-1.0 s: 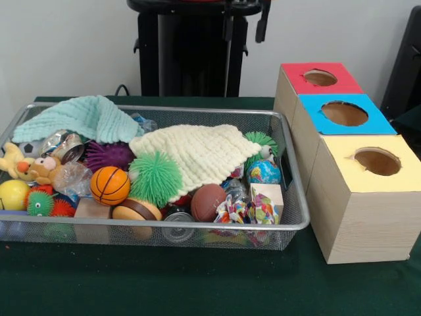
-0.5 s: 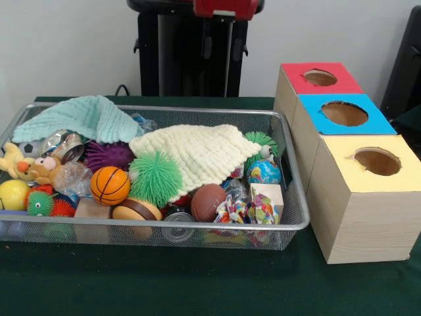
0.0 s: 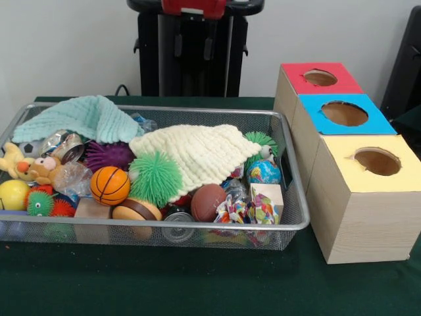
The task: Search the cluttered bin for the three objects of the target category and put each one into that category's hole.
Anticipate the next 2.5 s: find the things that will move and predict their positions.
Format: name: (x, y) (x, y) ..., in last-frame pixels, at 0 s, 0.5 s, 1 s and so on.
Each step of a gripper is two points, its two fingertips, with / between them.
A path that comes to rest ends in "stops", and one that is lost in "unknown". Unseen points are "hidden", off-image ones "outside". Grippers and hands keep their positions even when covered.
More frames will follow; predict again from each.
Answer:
gripper: (203, 56)/(179, 53) (189, 51)/(165, 48) (195, 50)/(169, 47) (175, 55)/(148, 52) (134, 74)/(106, 71) (124, 97)/(97, 95)

